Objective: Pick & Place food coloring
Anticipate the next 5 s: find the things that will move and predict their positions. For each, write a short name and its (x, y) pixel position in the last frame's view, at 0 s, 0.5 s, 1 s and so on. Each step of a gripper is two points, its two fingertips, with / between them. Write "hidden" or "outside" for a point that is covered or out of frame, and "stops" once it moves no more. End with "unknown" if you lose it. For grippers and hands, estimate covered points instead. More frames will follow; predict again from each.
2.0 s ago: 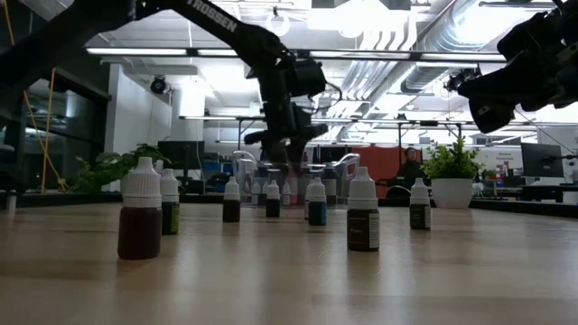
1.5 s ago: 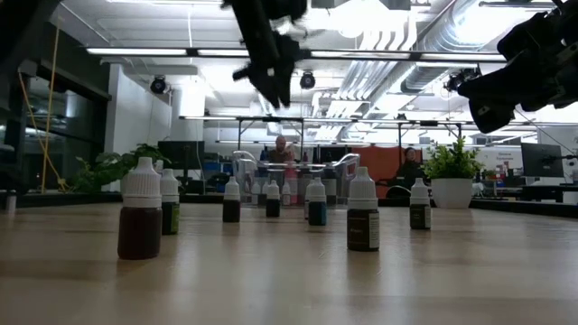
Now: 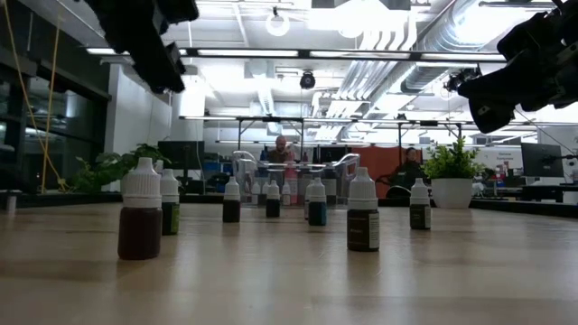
green-label food coloring bottle: (169, 203) (169, 203) (169, 203) (169, 203) (169, 203) (169, 203) (170, 203) (167, 182) (164, 107) (191, 44) (247, 59)
robot's left gripper: (182, 90)/(173, 77) (183, 118)/(155, 98) (180, 135)/(132, 110) (197, 160)/(159, 146) (190, 195)/(153, 193) (186, 206)/(153, 207) (178, 206)/(161, 207) (168, 198)/(161, 197) (170, 106)/(163, 101) (195, 41)/(192, 36) (256, 56)/(258, 53)

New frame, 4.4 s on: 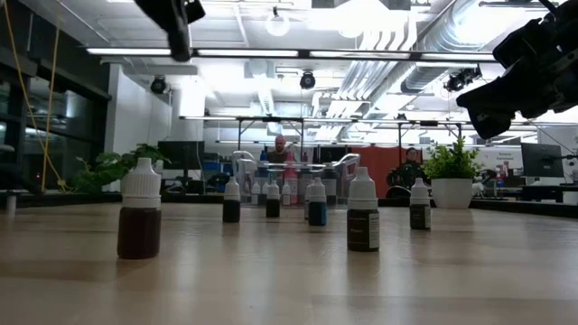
green-label food coloring bottle: (179, 42) (240, 52) (274, 88) (285, 119) (296, 151) (298, 164) (299, 177) (301, 187) (301, 189) stops
robot's left gripper: (188, 43)/(183, 37) (245, 53)/(246, 49) (276, 89)/(279, 86) (299, 120)/(303, 118) (296, 152)/(300, 152) (304, 173)/(308, 174) (299, 180)/(303, 181) (300, 184)/(304, 184) (296, 184)/(306, 185) stops

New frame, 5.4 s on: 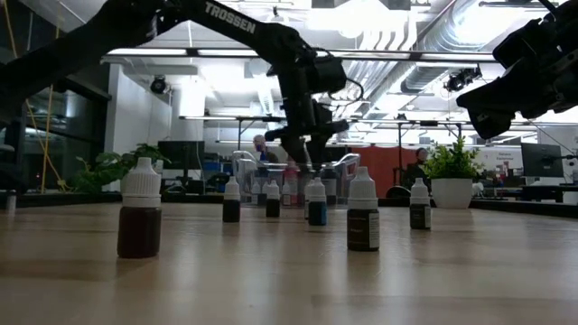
robot's left gripper: (306, 171)/(317, 172) (306, 105)/(316, 103) (274, 68)/(281, 64) (245, 58)/(251, 53) (224, 114)/(221, 100) (209, 162)/(196, 158) (218, 160)/(200, 153) (243, 168)/(233, 160) (232, 191)/(223, 188) (239, 195)/(232, 194) (237, 195)/(232, 194)

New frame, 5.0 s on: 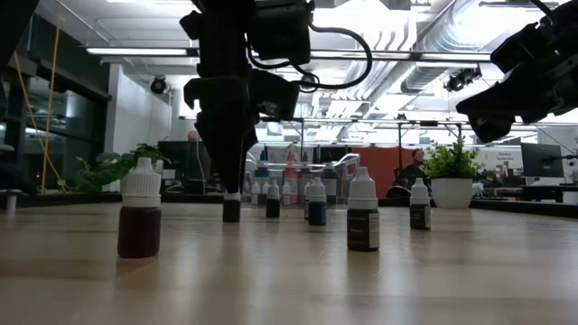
dark food coloring bottle: (231, 200) (230, 184) (229, 168) (228, 151) (226, 127) (223, 103) (269, 110) (279, 144) (272, 166) (264, 181) (262, 188)
robot's left gripper: (237, 195)/(232, 194) (237, 201)/(233, 200) (237, 201)/(235, 201) (227, 131)/(225, 129) (211, 101)/(213, 98) (226, 109)/(229, 106) (270, 115)/(273, 114) (277, 147)/(281, 147) (271, 163)/(275, 163) (259, 178)/(265, 179) (258, 182)/(264, 183)

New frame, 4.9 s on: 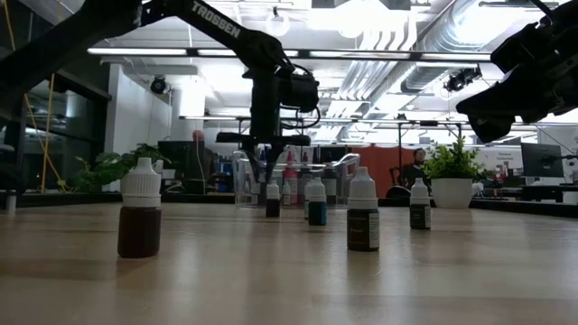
robot's left gripper: (259, 182)/(265, 183) (261, 188)/(267, 188) (262, 189)/(270, 190) (259, 189)/(274, 190) (275, 165)/(289, 164) (265, 104)/(277, 103) (242, 67)/(251, 65) (253, 83)/(255, 76) (268, 131)/(264, 125) (270, 163)/(262, 160) (281, 168)/(268, 165)

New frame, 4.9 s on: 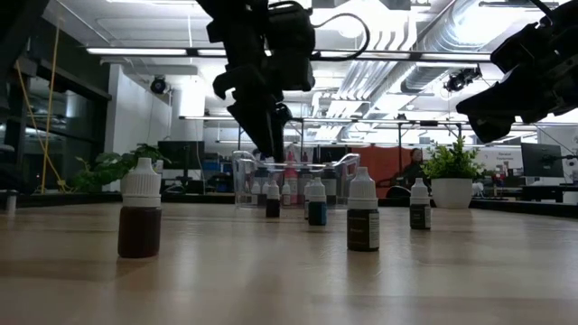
dark food coloring bottle: (273, 200) (273, 200) (273, 200) (273, 197) (274, 187) (275, 176) (274, 159) (269, 121) (263, 83) (261, 70) (286, 111)
robot's left gripper: (281, 162)/(269, 159) (280, 188)/(271, 189) (278, 194)/(270, 195) (277, 195)/(272, 195) (276, 197)/(273, 197) (277, 189)/(277, 189) (277, 157)/(279, 156) (274, 135)/(276, 134) (266, 69)/(268, 68) (260, 66)/(263, 66) (285, 110)/(287, 110)

